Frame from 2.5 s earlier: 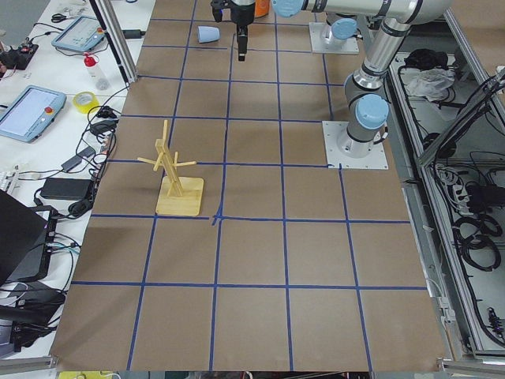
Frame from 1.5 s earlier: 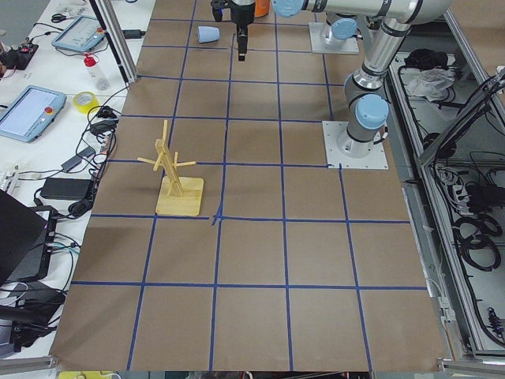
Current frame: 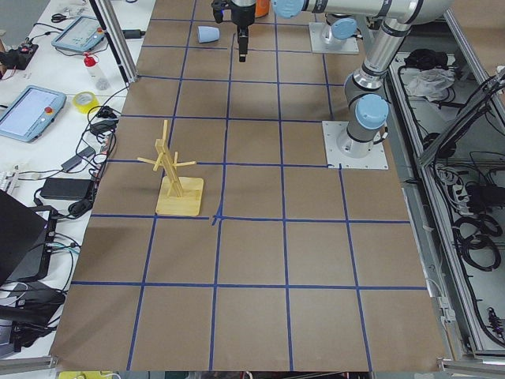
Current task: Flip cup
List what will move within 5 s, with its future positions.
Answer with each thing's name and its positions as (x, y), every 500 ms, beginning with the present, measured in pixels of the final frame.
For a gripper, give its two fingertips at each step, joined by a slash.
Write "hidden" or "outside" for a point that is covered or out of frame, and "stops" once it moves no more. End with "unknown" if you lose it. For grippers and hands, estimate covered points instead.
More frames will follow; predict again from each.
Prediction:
light blue cup: (208, 34) (208, 34) (208, 34) (208, 34) (207, 33) (206, 32) (204, 38) (202, 52) (201, 66) (206, 75) (212, 84)
robot's right gripper: (218, 6)/outside (207, 17)/(206, 7) (203, 27)/(201, 17) (205, 36)/(203, 26) (206, 43)/(205, 34) (204, 44)/(202, 35) (198, 41)/(195, 32) (201, 57)/(193, 48) (211, 78)/(196, 72) (220, 90)/(204, 88) (224, 95)/(208, 95)

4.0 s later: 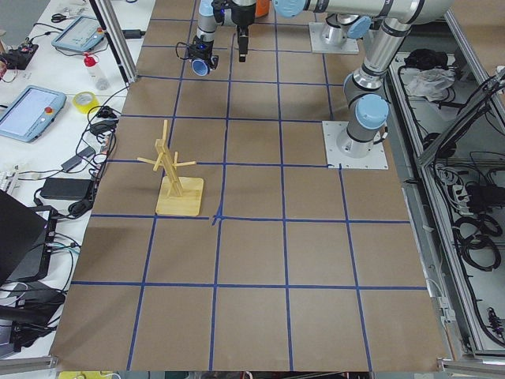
light blue cup: (200, 66) (206, 75) (212, 84) (216, 90) (217, 92) (217, 93) stops
robot's left gripper: (242, 62)/(241, 47) (242, 63)/(241, 48) (243, 63)/(241, 48) (244, 63)/(243, 48) (242, 63)/(240, 48) (233, 65)/(231, 50) (230, 67)/(227, 51) (224, 80)/(223, 63) (220, 93)/(218, 74) (220, 99)/(219, 79) (219, 99)/(218, 81)
robot's right gripper: (210, 77)/(196, 72) (220, 90)/(204, 88) (224, 95)/(208, 95) (225, 96)/(209, 96) (226, 98)/(210, 98) (227, 98)/(209, 98) (222, 84)/(203, 81) (210, 52)/(193, 45) (206, 45)/(200, 34) (207, 39)/(207, 29) (209, 35)/(210, 25)

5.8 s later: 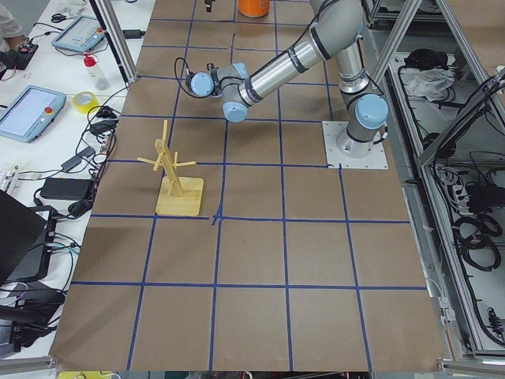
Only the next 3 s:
robot's left gripper: (211, 75)/(210, 74) (187, 91)/(187, 90) (191, 116)/(191, 115) (194, 121)/(195, 117) (199, 99)/(206, 86) (220, 58)/(228, 46) (239, 54)/(247, 41)
robot's right gripper: (210, 15)/(215, 5) (221, 7)/outside outside outside outside stops

